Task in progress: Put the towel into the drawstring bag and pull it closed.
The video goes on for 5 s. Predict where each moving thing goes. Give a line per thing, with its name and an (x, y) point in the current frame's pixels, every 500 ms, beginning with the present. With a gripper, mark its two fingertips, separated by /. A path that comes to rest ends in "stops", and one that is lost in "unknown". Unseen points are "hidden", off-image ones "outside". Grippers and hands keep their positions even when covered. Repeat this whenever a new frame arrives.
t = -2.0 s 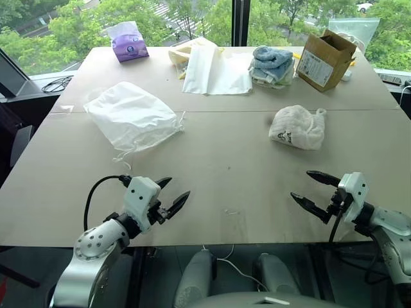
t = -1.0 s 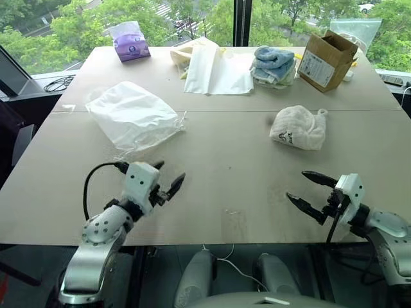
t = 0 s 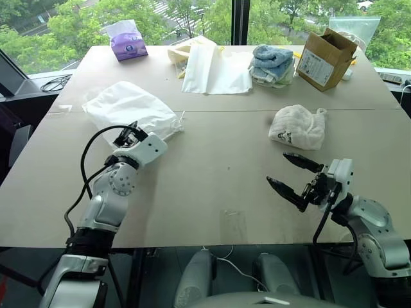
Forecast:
white drawstring bag: (133, 117) (138, 114) (143, 111) (149, 107) (147, 108) (146, 108) (156, 106) (185, 105) (199, 110) (191, 110) (190, 109)
cream towel with black logo: (298, 128) (297, 127) (295, 126) (293, 126) (290, 126) (290, 127) (286, 124) (243, 115) (224, 148) (223, 130) (223, 137)
left gripper: (137, 121)/(145, 133) (137, 116)/(142, 123) (139, 109)/(144, 113) (142, 101)/(145, 103) (140, 103)/(144, 105) (140, 104)/(143, 106) (147, 100)/(150, 102) (175, 98)/(178, 100) (196, 106)/(198, 108) (208, 119)/(210, 121) (219, 122)/(221, 125)
right gripper: (283, 154)/(266, 177) (292, 141)/(275, 159) (303, 126)/(285, 137) (314, 110)/(295, 115) (302, 114)/(284, 121) (293, 120)/(279, 128) (283, 121)/(279, 124) (242, 114)/(239, 117) (228, 146)/(226, 150) (224, 127)/(221, 131) (219, 135)/(217, 139)

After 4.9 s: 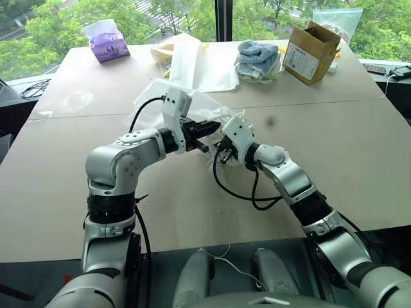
white drawstring bag: (186, 115) (201, 95) (205, 116) (205, 116) (204, 117) (205, 114) (202, 117) (204, 117) (203, 116) stops
cream towel with black logo: (222, 140) (227, 131) (223, 137) (224, 136) (225, 134) (230, 126) (223, 135) (225, 135) (221, 132) (215, 126) (213, 128)
right gripper: (216, 141)/(214, 145) (225, 120)/(223, 123) (217, 124)/(215, 127) (223, 134)/(221, 138) (228, 141)/(225, 145) (232, 129)/(227, 132) (233, 138)/(220, 155) (244, 131)/(229, 150) (238, 127)/(229, 138) (230, 123)/(226, 131) (224, 124)/(219, 137)

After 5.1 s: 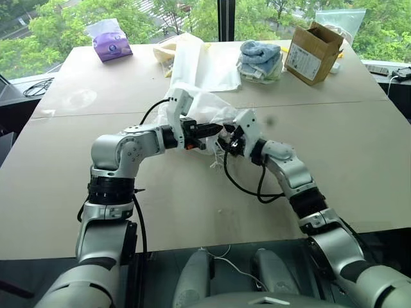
white drawstring bag: (200, 116) (201, 118) (201, 118) (197, 118) (209, 108) (232, 102) (247, 98) (249, 100) (248, 92) (238, 59) (231, 75)
cream towel with black logo: (213, 128) (215, 130) (215, 130) (212, 130) (219, 119) (244, 115) (260, 112) (262, 113) (256, 104) (233, 74) (229, 104)
left gripper: (222, 125)/(223, 128) (213, 121)/(214, 124) (213, 121)/(214, 124) (213, 121)/(214, 124) (218, 105)/(220, 107) (220, 111)/(226, 120) (221, 134)/(230, 146) (237, 142)/(246, 152) (229, 115)/(232, 118) (159, 16)/(163, 17) (106, 18)/(110, 18)
right gripper: (223, 124)/(217, 139) (262, 108)/(246, 119) (262, 121)/(253, 123) (273, 107)/(270, 108) (293, 83)/(289, 84) (304, 59)/(300, 60) (309, 49)/(305, 50) (305, 56)/(300, 58) (316, 56)/(312, 57) (367, 35)/(362, 37) (386, 36)/(381, 38)

